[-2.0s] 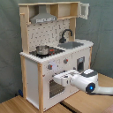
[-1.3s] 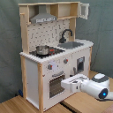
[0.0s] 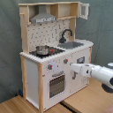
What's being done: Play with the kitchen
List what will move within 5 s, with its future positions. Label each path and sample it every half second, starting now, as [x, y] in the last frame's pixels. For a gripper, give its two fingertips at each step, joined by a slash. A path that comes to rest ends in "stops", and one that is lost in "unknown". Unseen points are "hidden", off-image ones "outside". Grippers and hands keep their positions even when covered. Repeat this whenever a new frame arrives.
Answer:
gripper: [71, 64]/[79, 64] [71, 55]/[79, 58] [70, 49]/[78, 54] [71, 43]/[78, 50] [71, 39]/[77, 47] [67, 38]/[74, 46] [64, 37]/[70, 46] [60, 37]/[66, 46] [57, 37]/[62, 45] [55, 36]/[61, 44] [56, 36]/[62, 44]

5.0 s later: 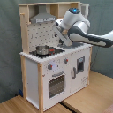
gripper: [56, 36]/[62, 44] [55, 39]/[61, 45] [53, 39]/[60, 45] [51, 39]/[58, 45] [49, 40]/[56, 45] [46, 42]/[54, 46] [44, 43]/[52, 48] [43, 46]/[51, 49] [44, 49]/[53, 52] [47, 51]/[51, 52] [49, 51]/[49, 51]

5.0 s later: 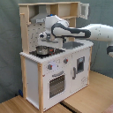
small steel pot: [43, 50] [46, 49] [50, 47] [53, 46] [57, 46] [58, 48] [60, 48] [61, 49] [63, 50] [64, 50] [66, 50]
gripper: [49, 51]/[49, 51] [52, 49]/[52, 49] [56, 47]/[56, 47] [60, 45]/[60, 45] [63, 46]/[63, 46] [64, 47]/[64, 47] [66, 48]/[66, 48] [68, 49]/[68, 49] [69, 50]/[69, 50] [71, 50]/[71, 50] [73, 51]/[73, 51]

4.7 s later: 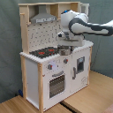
small steel pot: [65, 50] [67, 50] [69, 50] [71, 50] [71, 48] [70, 45] [69, 44] [69, 43] [69, 43] [68, 43] [67, 43]
gripper: [71, 51]/[71, 51] [73, 51]/[73, 51] [75, 51]/[75, 51] [77, 51]/[77, 51] [78, 50]/[78, 50] [76, 47]/[76, 47] [74, 45]/[74, 45] [74, 44]/[74, 44] [75, 45]/[75, 45] [73, 44]/[73, 44] [70, 44]/[70, 44]

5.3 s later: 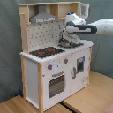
small steel pot: [66, 43] [68, 44] [69, 46] [70, 47] stops
gripper: [71, 45]/[71, 45] [73, 46]/[73, 46] [72, 47]/[73, 47] [68, 44]/[74, 46] [63, 41]/[69, 44] [59, 42]/[67, 46] [60, 43]/[68, 46] [62, 43]/[71, 47] [65, 46]/[74, 49] [68, 47]/[78, 51] [72, 48]/[82, 52]

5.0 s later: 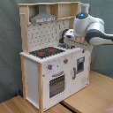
gripper: [72, 48]/[82, 52] [76, 51]/[86, 54] [79, 51]/[90, 55] [84, 49]/[94, 53] [89, 44]/[99, 49] [92, 40]/[103, 45] [93, 36]/[103, 41] [93, 31]/[103, 37] [95, 26]/[104, 33] [97, 24]/[104, 32] [98, 23]/[104, 32]

